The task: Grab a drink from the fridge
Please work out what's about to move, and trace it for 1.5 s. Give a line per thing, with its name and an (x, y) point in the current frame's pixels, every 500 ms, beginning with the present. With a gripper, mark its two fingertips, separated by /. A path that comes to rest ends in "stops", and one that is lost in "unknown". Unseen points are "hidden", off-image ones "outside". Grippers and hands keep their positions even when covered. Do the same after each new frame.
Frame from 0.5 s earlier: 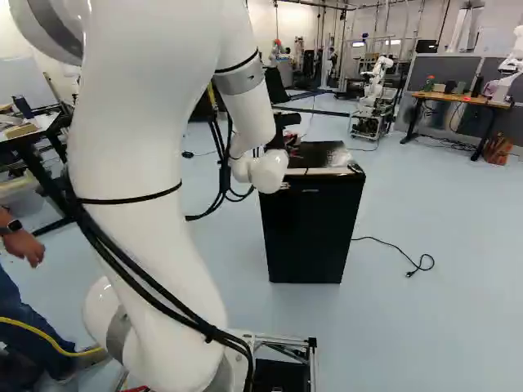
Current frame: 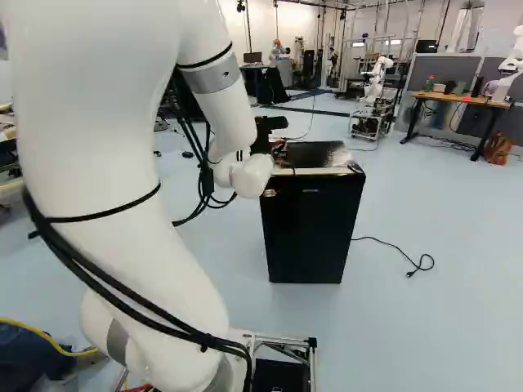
red soda can: (277, 151) (260, 166) (247, 180) (240, 190)
robot gripper: (268, 149)/(287, 149) (250, 163)/(271, 162) (237, 177)/(260, 176) (230, 187)/(253, 186)

